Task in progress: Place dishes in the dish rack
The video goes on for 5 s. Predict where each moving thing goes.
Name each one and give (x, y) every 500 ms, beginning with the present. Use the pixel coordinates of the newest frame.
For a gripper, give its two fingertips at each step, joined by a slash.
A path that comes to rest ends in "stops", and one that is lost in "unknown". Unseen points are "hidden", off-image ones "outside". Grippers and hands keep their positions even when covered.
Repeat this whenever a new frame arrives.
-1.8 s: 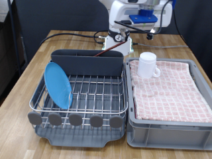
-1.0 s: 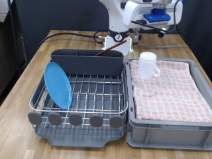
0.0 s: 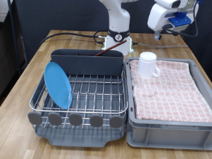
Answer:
white mug: (148, 65) (148, 65) (148, 65) (148, 65) (148, 65) (148, 65) (148, 65) (148, 65) (149, 64) (150, 59) (146, 58)
gripper: (158, 39)/(173, 35) (155, 48)/(169, 44) (155, 56)/(169, 51) (157, 63)/(169, 57) (156, 70)/(167, 64) (154, 73)/(165, 67) (153, 74)/(162, 69) (155, 72)/(157, 71) (157, 70)/(158, 70) (159, 65)/(160, 64) (155, 63)/(157, 63)

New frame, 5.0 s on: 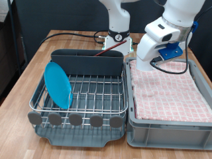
white mug: (146, 58) (136, 62) (133, 72) (129, 79) (127, 81) (122, 86) (116, 95) (114, 104) (115, 113) (117, 119) (118, 126)
gripper: (155, 63)/(157, 63) (145, 68)/(147, 68) (139, 78)/(141, 77) (137, 84)/(140, 84) (134, 84)/(136, 84) (129, 91)/(132, 91) (123, 100)/(126, 100) (119, 109)/(121, 109) (119, 118)/(122, 117) (121, 122)/(124, 122) (117, 126)/(129, 125)

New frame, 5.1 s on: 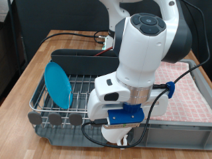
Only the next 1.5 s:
gripper: (114, 127)/(132, 125) (112, 121)/(141, 117) (115, 107)/(144, 103) (117, 97)/(147, 93)

